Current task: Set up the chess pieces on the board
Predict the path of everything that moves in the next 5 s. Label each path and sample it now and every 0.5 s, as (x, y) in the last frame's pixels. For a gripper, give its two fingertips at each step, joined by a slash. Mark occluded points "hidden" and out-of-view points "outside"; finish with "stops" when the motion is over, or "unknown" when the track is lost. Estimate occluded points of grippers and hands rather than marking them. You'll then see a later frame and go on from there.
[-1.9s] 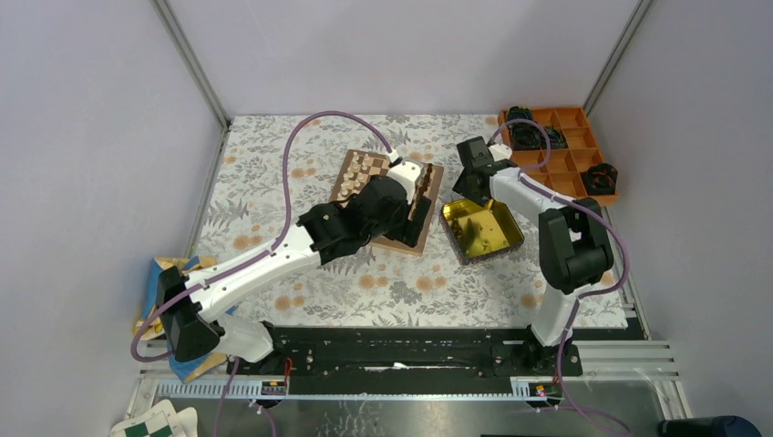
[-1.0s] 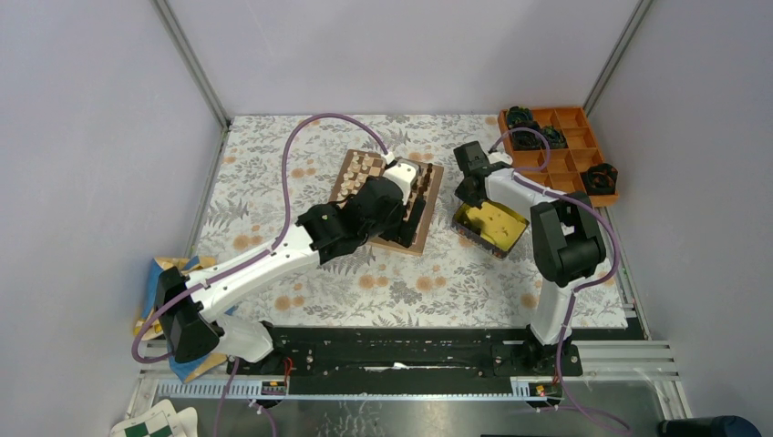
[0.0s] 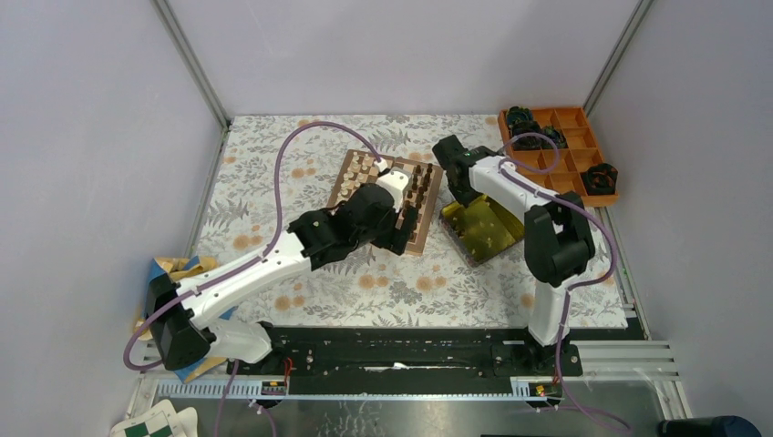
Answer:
left gripper: (413, 208)/(383, 199) (406, 211)/(376, 203) (402, 212)/(372, 204) (400, 213)/(370, 205) stops
right gripper: (464, 200)/(467, 206) (467, 200)/(470, 208) (475, 192)/(477, 199) (473, 193)/(478, 200) (470, 195)/(477, 200) (467, 200)/(475, 204) (464, 211)/(473, 213) (460, 223)/(470, 222) (458, 227)/(469, 226) stops

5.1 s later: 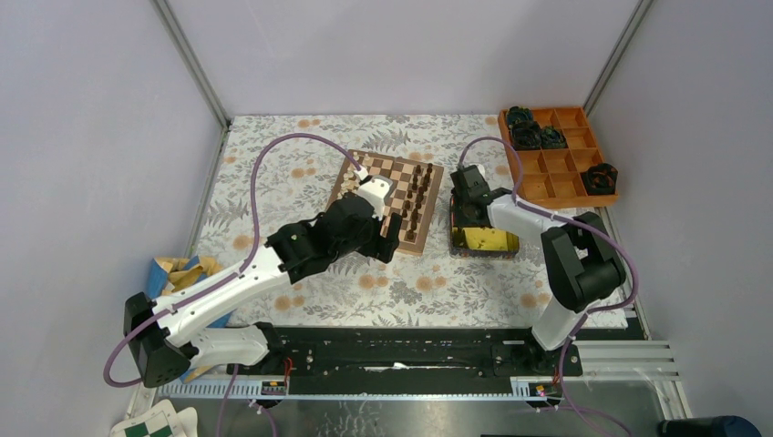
left gripper: (397, 214)/(366, 206) (397, 212)/(366, 205) (397, 211)/(366, 204) (397, 210)/(366, 203) (393, 206)/(361, 201) (371, 189)/(339, 190) (340, 183)/(310, 191) (334, 185)/(303, 194) (336, 186)/(306, 194) (344, 186)/(313, 191) (344, 185)/(313, 189)
right gripper: (458, 229)/(466, 228) (458, 229)/(465, 228) (459, 226)/(464, 224) (459, 223)/(464, 222) (460, 213)/(464, 213) (449, 189)/(454, 189) (411, 190)/(416, 190) (399, 203)/(403, 202) (399, 213)/(404, 212) (401, 219)/(406, 218) (401, 221)/(406, 220)

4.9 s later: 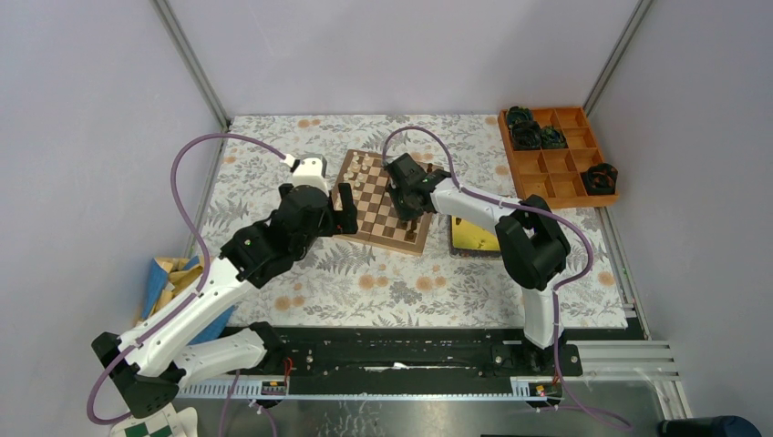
left gripper: (344, 185)/(313, 190) (345, 183)/(314, 188) (345, 183)/(314, 188) (347, 182)/(315, 187) (353, 176)/(322, 181) (358, 166)/(327, 169) (357, 157)/(326, 159) stops
right gripper: (401, 221)/(406, 220) (401, 221)/(406, 220) (399, 221)/(405, 220) (397, 222)/(407, 220) (399, 217)/(409, 214) (415, 208)/(424, 206) (445, 210)/(455, 209) (454, 218)/(464, 216) stops

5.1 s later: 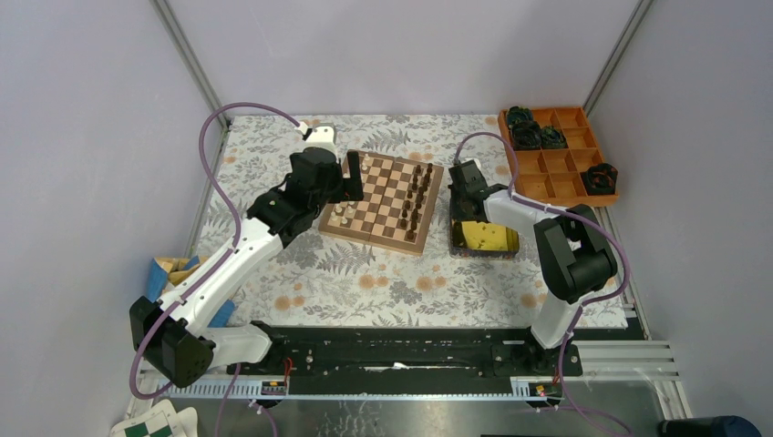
left gripper: (353, 152)/(321, 155) (351, 151)/(320, 155) (351, 151)/(320, 155) (342, 152)/(311, 158) (332, 153)/(302, 160) stops
right gripper: (457, 221)/(461, 220) (458, 221)/(463, 220) (456, 214)/(461, 214) (432, 217)/(437, 216) (408, 220)/(413, 217) (401, 228)/(406, 226) (400, 234)/(405, 232) stops

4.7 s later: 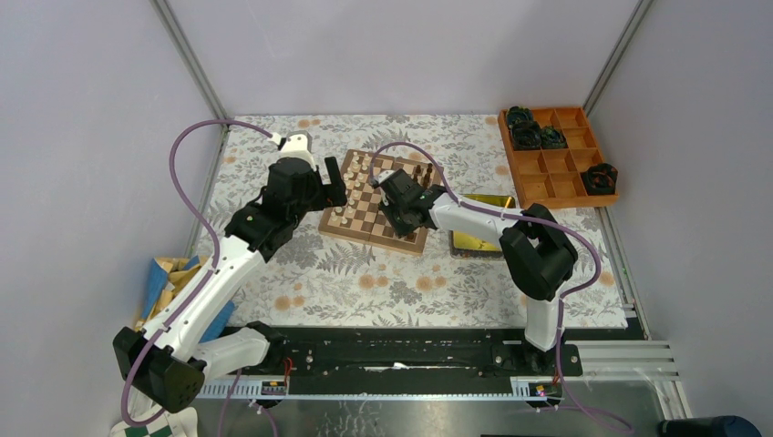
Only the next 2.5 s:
left gripper: (331, 157)/(300, 164) (331, 158)/(300, 164) (331, 158)/(301, 164) (331, 158)/(301, 164) (329, 149)/(298, 155) (317, 133)/(286, 140)
right gripper: (397, 234)/(402, 232) (397, 235)/(404, 232) (397, 237)/(406, 233) (397, 234)/(406, 230) (400, 220)/(409, 216) (463, 173)/(472, 172)

